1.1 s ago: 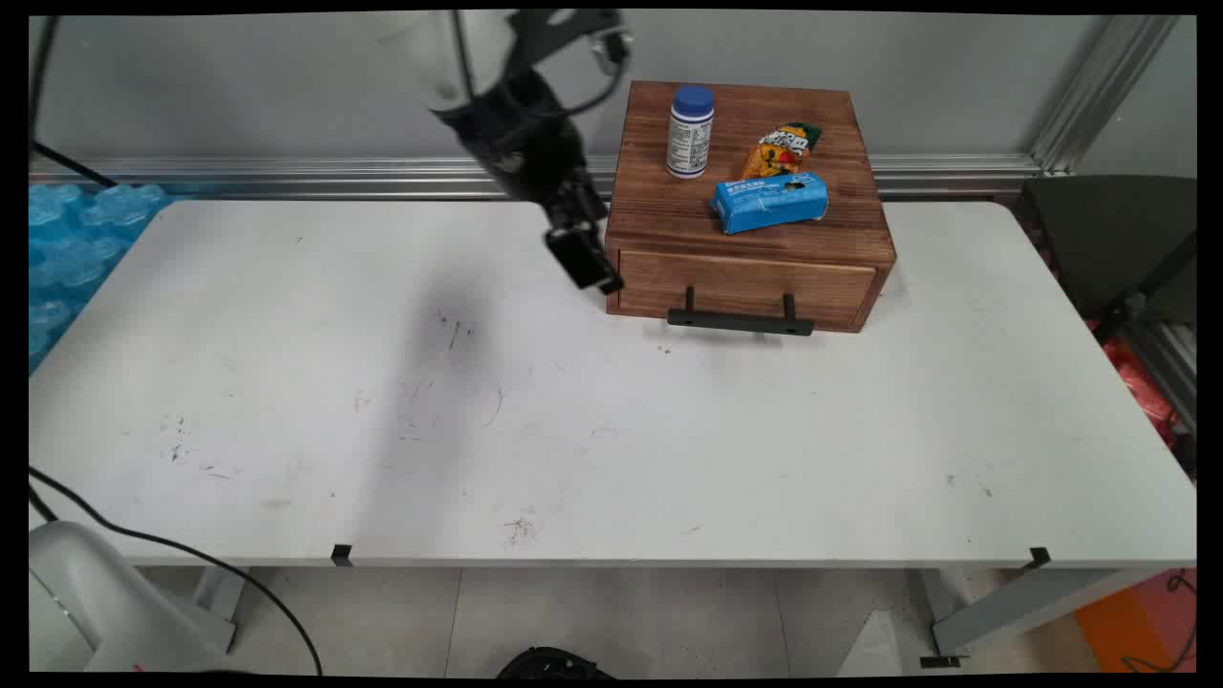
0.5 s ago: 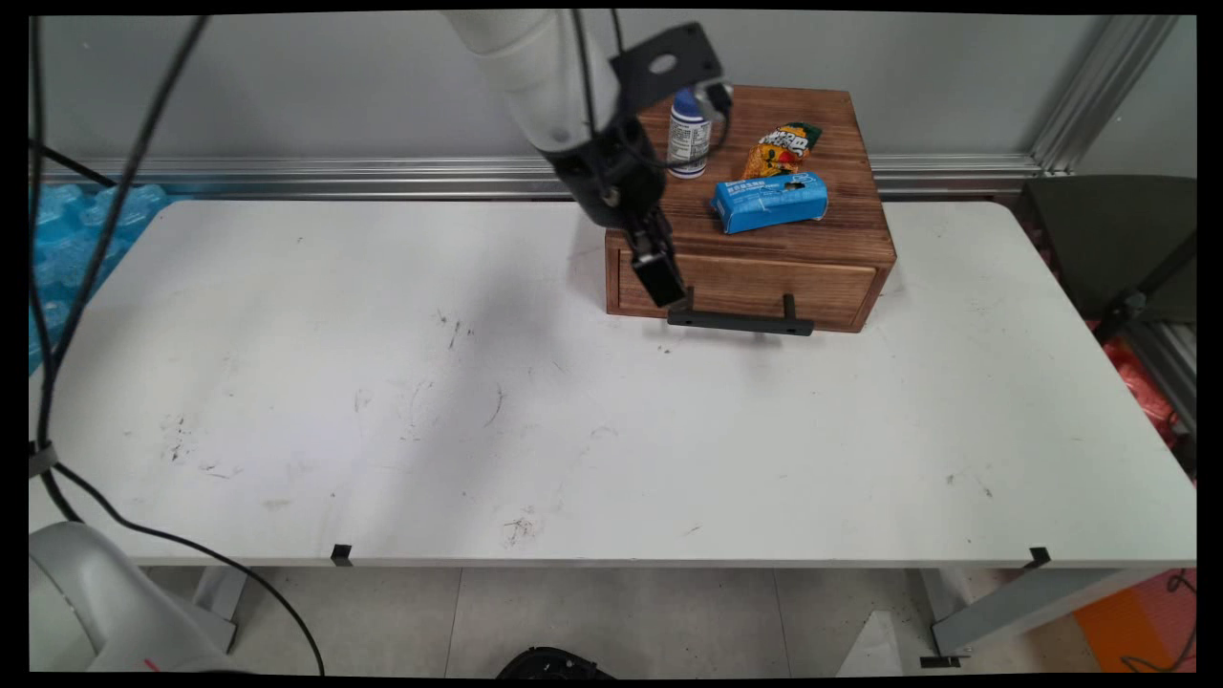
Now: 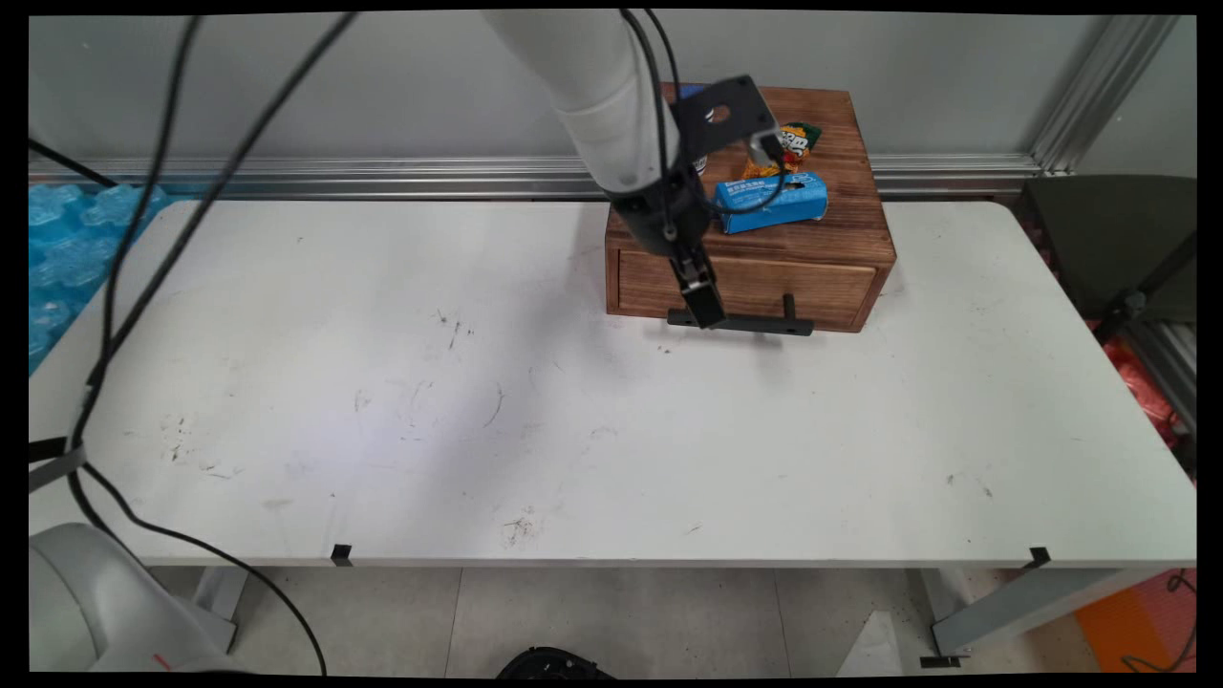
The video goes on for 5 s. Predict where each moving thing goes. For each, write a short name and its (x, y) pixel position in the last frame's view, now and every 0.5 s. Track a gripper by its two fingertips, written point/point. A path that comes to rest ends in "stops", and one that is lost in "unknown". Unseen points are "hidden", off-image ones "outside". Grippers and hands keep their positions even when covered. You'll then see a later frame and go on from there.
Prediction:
wooden drawer with black handle: (741, 248) (741, 248) (741, 248) (741, 248) (742, 261) (743, 277) (747, 300) (750, 323) (752, 343) (753, 360) (755, 378)
robot gripper: (705, 317)/(703, 281) (723, 333)/(721, 293) (733, 350)/(731, 306) (737, 363)/(735, 314) (733, 382)/(732, 332) (726, 404)/(728, 352) (723, 435)/(725, 382) (721, 469)/(724, 411) (722, 501)/(726, 439) (724, 533)/(728, 466) (726, 565)/(730, 493)

